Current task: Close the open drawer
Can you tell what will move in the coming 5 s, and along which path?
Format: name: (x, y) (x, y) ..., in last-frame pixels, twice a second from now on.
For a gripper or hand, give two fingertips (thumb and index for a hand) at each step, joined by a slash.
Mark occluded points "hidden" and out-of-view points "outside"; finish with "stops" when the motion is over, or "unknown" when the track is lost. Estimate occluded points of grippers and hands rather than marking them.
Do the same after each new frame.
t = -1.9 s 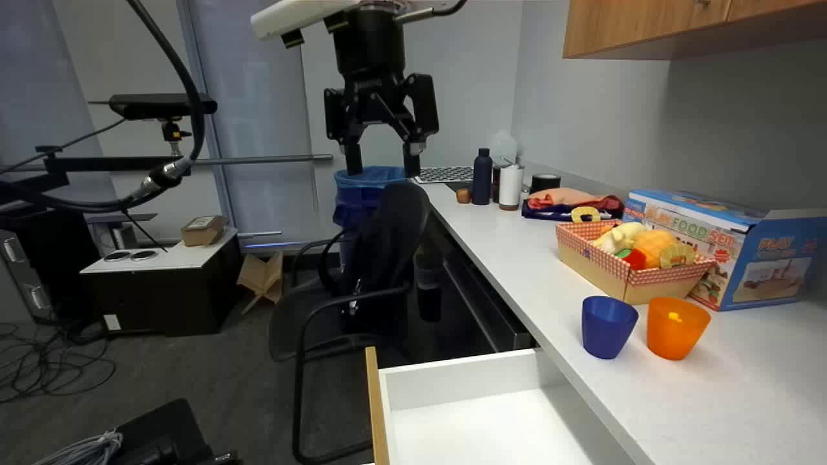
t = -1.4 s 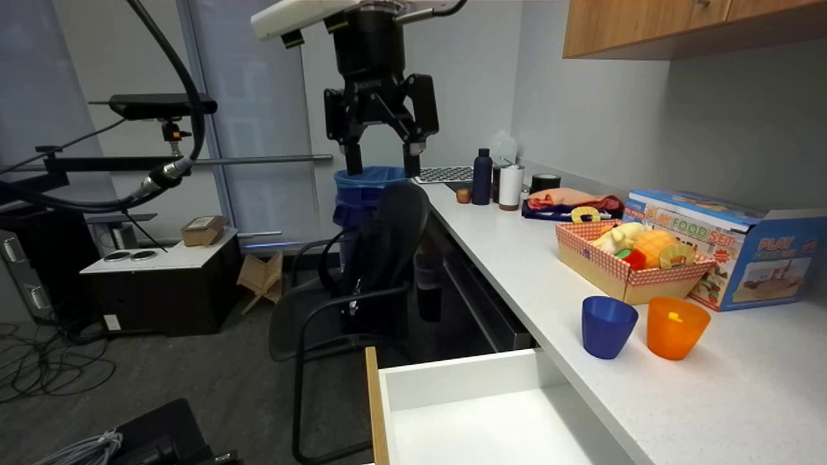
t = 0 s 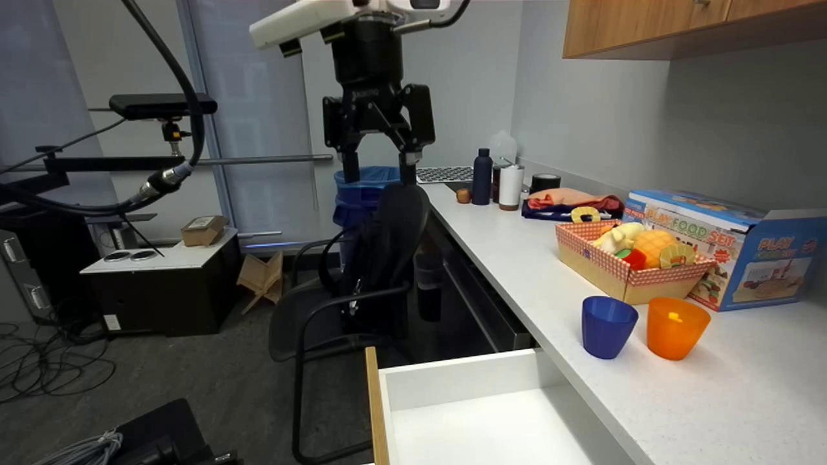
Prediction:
white drawer with wooden front: (491, 416) (491, 416) (491, 416) (491, 416) (491, 416) (492, 416) (493, 416) (499, 416) (511, 416) (536, 417) (564, 420)
black robot gripper: (351, 181)/(408, 182) (320, 239)/(375, 256) (289, 297)/(341, 329) (302, 328)/(337, 366) (315, 359)/(333, 403) (326, 391)/(335, 434) (337, 424)/(348, 453) (357, 441)/(371, 464) (388, 440)/(405, 464) (440, 447)/(459, 464) (506, 455)/(531, 464)

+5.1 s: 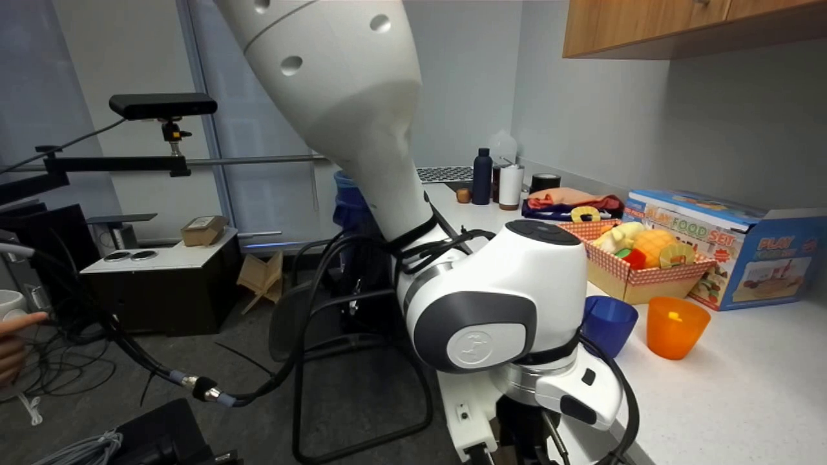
black robot gripper: (525, 457)/(550, 464) (560, 457)/(589, 464) (585, 454)/(617, 464) (600, 454)/(633, 464) (594, 455)/(623, 464) (594, 452)/(624, 464) (592, 448)/(619, 464) (590, 444)/(614, 464) (560, 430)/(580, 449) (524, 413)/(539, 431) (509, 406)/(522, 423)
human hand: (3, 307)/(47, 315) (7, 302)/(55, 308) (9, 299)/(57, 303) (9, 310)/(58, 313) (7, 314)/(55, 315) (17, 311)/(66, 307) outside outside outside outside outside

